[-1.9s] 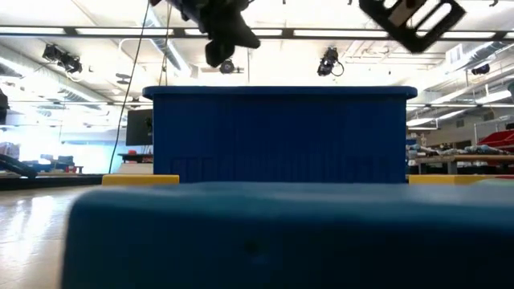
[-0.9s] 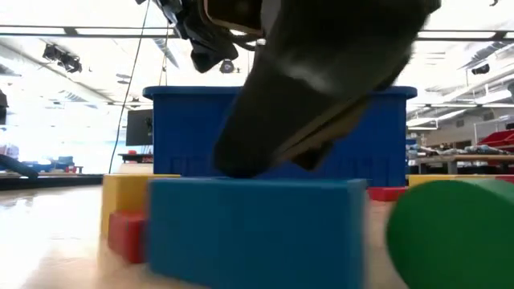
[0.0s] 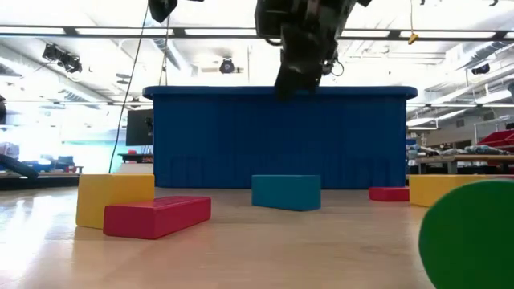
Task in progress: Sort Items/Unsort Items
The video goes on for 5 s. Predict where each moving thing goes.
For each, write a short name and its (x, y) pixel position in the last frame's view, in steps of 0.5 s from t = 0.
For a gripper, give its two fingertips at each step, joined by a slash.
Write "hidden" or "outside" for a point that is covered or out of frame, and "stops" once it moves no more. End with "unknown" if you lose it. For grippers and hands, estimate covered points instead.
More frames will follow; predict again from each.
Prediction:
blue rectangular block: (286, 193) (286, 193) (292, 170) (300, 84) (331, 78) hidden hidden hidden hidden hidden hidden
yellow block: (115, 201) (115, 201) (115, 201) (115, 201) (115, 201) (115, 201) (115, 201) (103, 174) (83, 128) (63, 83) (198, 2)
robot's left gripper: outside (202, 4)/(202, 4) (201, 6)/(201, 6) (201, 12)/(201, 12) (177, 10)/(175, 5) (186, 15)/outside (166, 93)/(129, 53) (143, 156)/(93, 134) (132, 211)/(85, 212) (91, 107)/(64, 98) (207, 3)/outside
robot's right gripper: (280, 91)/(280, 92) (264, 133)/(280, 150) (292, 179)/(302, 183) (299, 65)/(306, 72) (319, 67)/(335, 77) (323, 58)/(339, 71) (325, 56)/(338, 68) (325, 55)/(338, 67) (325, 55)/(338, 67) (320, 51)/(333, 64) (318, 32)/(329, 54)

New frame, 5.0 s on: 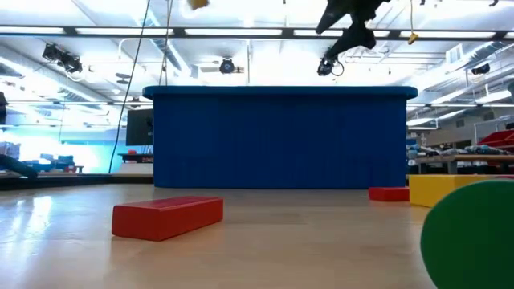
yellow block: (198, 2) (237, 46) hidden hidden hidden hidden hidden hidden hidden hidden hidden
mint green plastic basket: hidden hidden hidden hidden hidden (438, 28) (226, 52) (138, 102) (170, 141) (177, 149) (177, 149)
robot's left gripper: (207, 3)/outside (248, 52)/(252, 47) (247, 71)/(256, 64) (257, 44)/(264, 33) (257, 10)/outside outside outside outside outside outside outside
robot's right gripper: (318, 32)/(329, 54) outside/(392, 36) outside/(483, 14) outside outside (439, 3)/(439, 4) (278, 82)/(278, 82) (241, 73)/(249, 83) (285, 10)/(287, 31) (407, 48)/(401, 72) (383, 108)/(407, 132)

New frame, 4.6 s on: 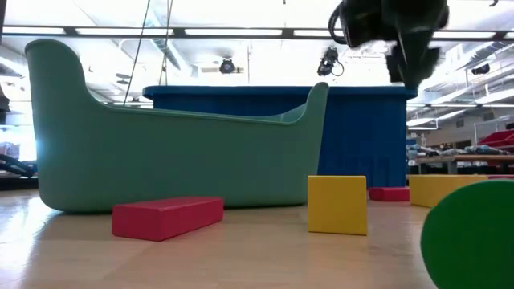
mint green plastic basket: (177, 149) (177, 149) (177, 149) (174, 148) (150, 144) (94, 144) (104, 150) (108, 153) stops
robot's left gripper: outside outside (190, 15)/outside (183, 101)/(179, 92) (142, 149)/(139, 147) (81, 118)/(78, 116) (141, 58)/(134, 45) outside outside outside outside
robot's right gripper: (414, 61)/(414, 87) (381, 119)/(404, 141) (476, 89)/(463, 111) (464, 33)/(459, 63) (452, 35)/(451, 63) (416, 26)/(418, 56) (407, 24)/(411, 54) (393, 56)/(403, 77) (364, 70)/(378, 92) (334, 81)/(339, 91) (335, 80)/(335, 80)

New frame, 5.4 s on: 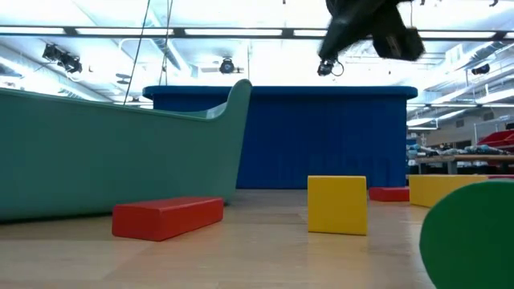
robot's left gripper: outside outside outside outside (136, 94)/(136, 94) (125, 127)/(125, 127) (119, 141)/(119, 141) (122, 139)/(122, 139) (121, 139)/(121, 139) (121, 139)/(121, 139) (141, 109)/(141, 109)
robot's right gripper: (324, 57)/(325, 57) (313, 49)/(314, 50) (345, 65)/(357, 70) (387, 105)/(408, 106) (427, 141)/(447, 136) (416, 142)/(438, 139) (446, 137)/(468, 134) (450, 136)/(474, 133) (423, 124)/(448, 124) (420, 113)/(456, 114) (418, 123)/(456, 122)

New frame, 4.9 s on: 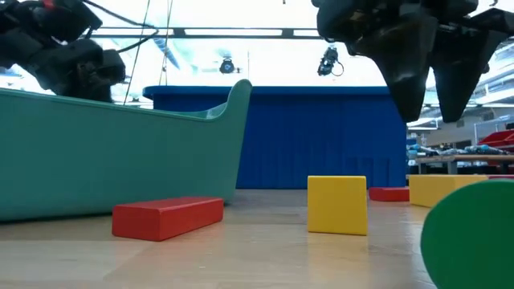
yellow block: (438, 191) (438, 191) (438, 191) (438, 191) (435, 191) (428, 190) (422, 190) (406, 189) (401, 188) (336, 123) (273, 66)
flat yellow block: (470, 191) (470, 191) (470, 191) (470, 191) (469, 191) (468, 193) (467, 194) (478, 192) (484, 191) stops
robot's left gripper: (130, 129)/(130, 129) (142, 95)/(142, 95) (173, 79)/(173, 79) (173, 83)/(173, 83) (170, 84)/(170, 84) (170, 84)/(170, 84) (173, 82)/(173, 82) stops
robot's right gripper: (415, 117)/(453, 117) (416, 126)/(453, 126) (411, 125)/(449, 127) (414, 125)/(450, 127) (422, 141)/(461, 143) (436, 149)/(476, 146) (426, 190)/(467, 183) (389, 194)/(427, 189) (378, 194)/(411, 190) (335, 148)/(353, 149) (257, 51)/(268, 55)

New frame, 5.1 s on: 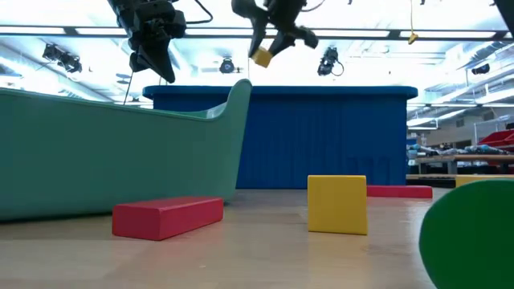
flat yellow block: (484, 191) (484, 191) (484, 191) (484, 191) (472, 192) (451, 195) (447, 197) (450, 197) (353, 105) (270, 38) hidden
robot's left gripper: (174, 81)/(174, 81) (177, 80)/(177, 80) (179, 78)/(179, 78) (182, 73)/(182, 73) (188, 58)/(188, 58) stops
robot's right gripper: (253, 56)/(264, 60) (238, 50)/(261, 68) (306, 23)/(316, 31) (436, 83)/(462, 84) (442, 159)/(492, 157) (440, 192)/(468, 193) (418, 203)/(475, 206) (426, 200)/(450, 201) (334, 107)/(353, 113) (265, 32)/(274, 39) (243, 17)/(255, 37)

